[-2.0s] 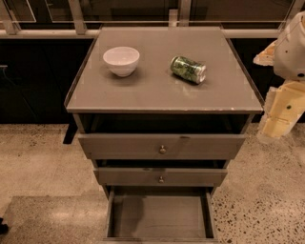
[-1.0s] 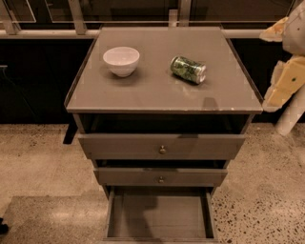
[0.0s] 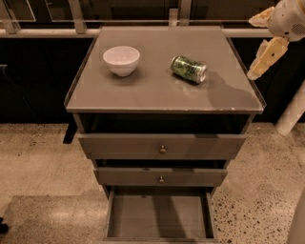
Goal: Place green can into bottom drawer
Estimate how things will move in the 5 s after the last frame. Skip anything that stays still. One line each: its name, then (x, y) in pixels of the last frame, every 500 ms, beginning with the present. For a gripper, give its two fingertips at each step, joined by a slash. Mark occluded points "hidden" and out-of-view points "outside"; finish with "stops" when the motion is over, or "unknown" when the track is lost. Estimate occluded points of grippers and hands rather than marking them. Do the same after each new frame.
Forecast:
green can: (188, 70) (188, 70) (188, 70) (188, 70) (188, 70) (186, 67) (186, 66) (189, 66) (193, 67) (216, 59) (248, 36)
robot gripper: (250, 77)/(249, 21) (229, 76)/(230, 28) (210, 79)/(216, 39) (199, 83)/(207, 49) (189, 84)/(198, 55) (188, 80)/(195, 60) (188, 78)/(194, 61) (192, 78)/(198, 61) (196, 79)/(202, 61) (218, 71)/(224, 54) (249, 53)/(255, 35)

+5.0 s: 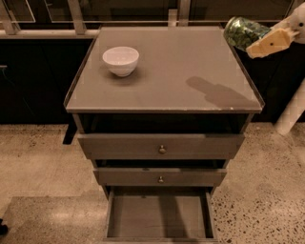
green can: (248, 36) (254, 29) (252, 35) (250, 49) (244, 81) (238, 110) (237, 115) (226, 157) (218, 177) (216, 182) (217, 192)
robot gripper: (249, 53)/(255, 35) (254, 49)/(261, 30) (251, 57)/(259, 37) (246, 71)/(255, 52) (239, 102)/(249, 85) (233, 130)/(243, 114) (232, 135)/(243, 120) (219, 175)/(229, 163) (211, 194)/(221, 182) (209, 199)/(220, 187) (210, 207)/(221, 198)

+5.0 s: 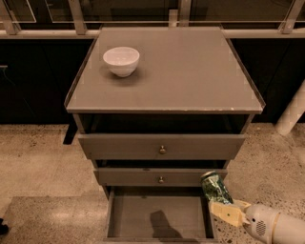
green can: (217, 192) (209, 196) (207, 199) (206, 201) (199, 205) (192, 209) (185, 211) (181, 211) (177, 210) stops
robot gripper: (210, 207)/(221, 198) (203, 209)/(212, 203) (202, 210)/(210, 205) (200, 211)/(208, 207) (194, 214)/(202, 210) (188, 215)/(196, 212) (181, 216)/(189, 213) (176, 216)/(184, 214) (172, 215)/(180, 213) stops

